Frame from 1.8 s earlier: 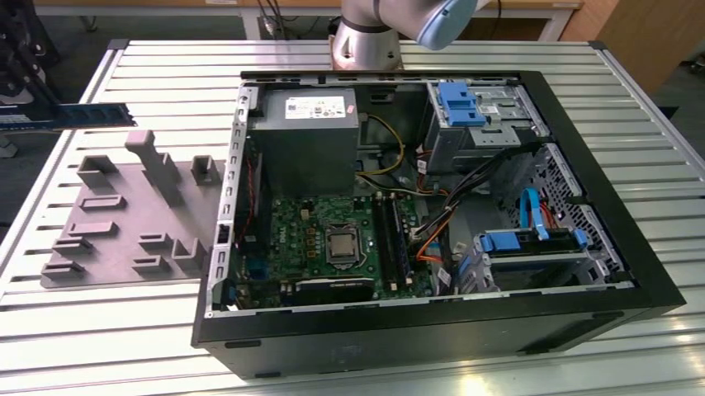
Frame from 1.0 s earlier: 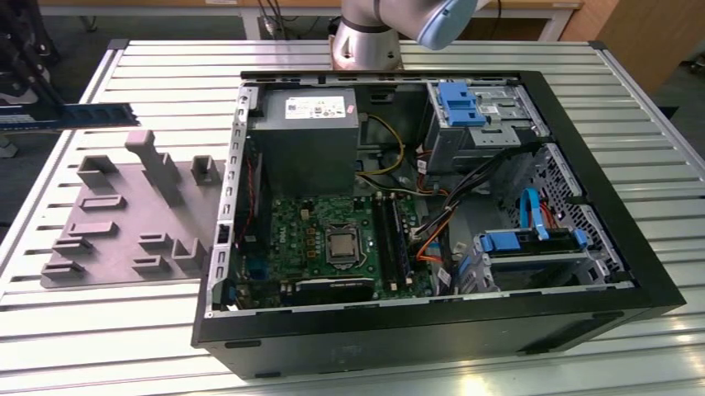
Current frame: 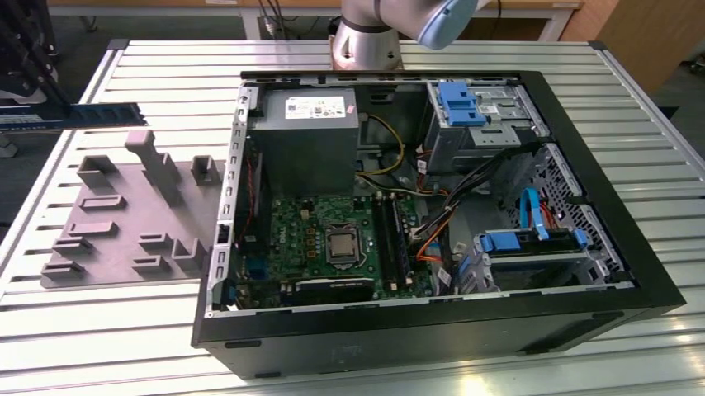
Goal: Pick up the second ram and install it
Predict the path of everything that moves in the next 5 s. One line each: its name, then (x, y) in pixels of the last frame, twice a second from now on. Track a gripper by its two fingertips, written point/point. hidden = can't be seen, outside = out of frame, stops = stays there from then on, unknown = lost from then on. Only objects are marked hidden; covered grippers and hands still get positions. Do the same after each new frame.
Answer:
blue RAM stick: (63, 117) (67, 117) (73, 117) (76, 117) (80, 117) (84, 117) (89, 116) (94, 116) (102, 116) (110, 116) (117, 116)
gripper: (66, 116)/(64, 119) (72, 116)/(71, 119) (77, 116)/(75, 119) (80, 116)/(79, 119) (84, 116)/(83, 119) (88, 115)/(86, 119) (92, 115)/(90, 118) (98, 115)/(97, 118) (105, 115)/(104, 118) (112, 115)/(111, 118) (119, 115)/(117, 118)

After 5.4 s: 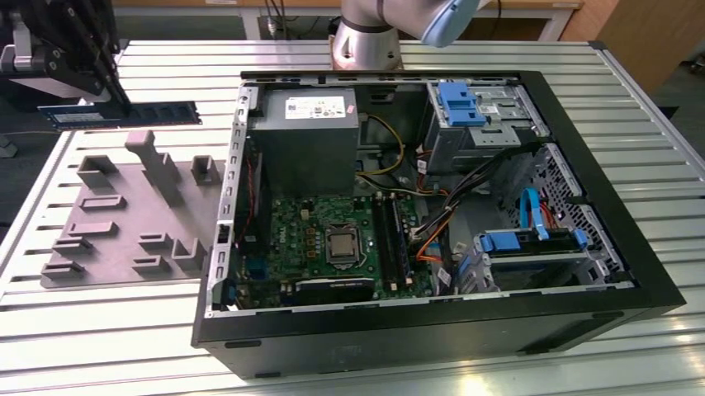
blue RAM stick: (122, 116) (129, 115) (136, 115) (144, 114) (153, 114) (166, 114) (177, 113) (188, 113) (196, 113) (203, 113) (210, 112)
gripper: (124, 114)/(123, 118) (130, 114)/(129, 117) (138, 114)/(136, 117) (145, 114)/(144, 117) (156, 114)/(155, 117) (168, 113)/(168, 116) (181, 113)/(180, 116) (190, 113)/(189, 116) (197, 112)/(196, 115) (203, 112)/(202, 115) (210, 112)/(209, 115)

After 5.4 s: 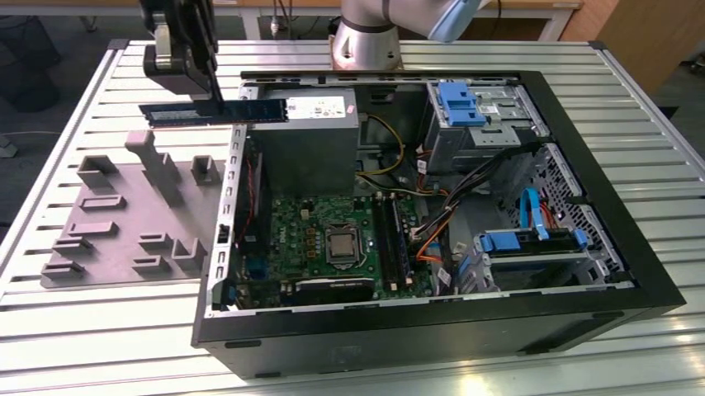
blue RAM stick: (216, 112) (225, 112) (237, 112) (249, 112) (262, 111) (274, 111) (292, 111) (309, 111) (327, 110) stops
gripper: (215, 112)/(215, 115) (224, 112)/(224, 115) (238, 111)/(238, 114) (249, 111)/(249, 114) (260, 111)/(260, 114) (275, 110)/(275, 113) (292, 110)/(292, 113) (312, 109)/(312, 112) (326, 109)/(326, 112) stops

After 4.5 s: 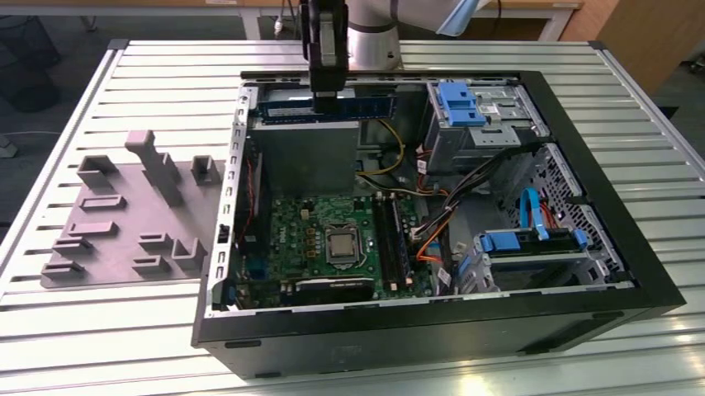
blue RAM stick: (327, 110) (327, 110) (330, 111) (339, 113) (347, 114) (349, 114) (350, 114) (353, 114) (359, 114) stops
gripper: (326, 109)/(326, 112) (326, 109)/(326, 112) (327, 109)/(328, 112) (337, 112)/(337, 115) (346, 113)/(346, 116) (347, 113)/(347, 116) (347, 113)/(348, 116) (350, 113)/(351, 116) (359, 113)/(360, 116) stops

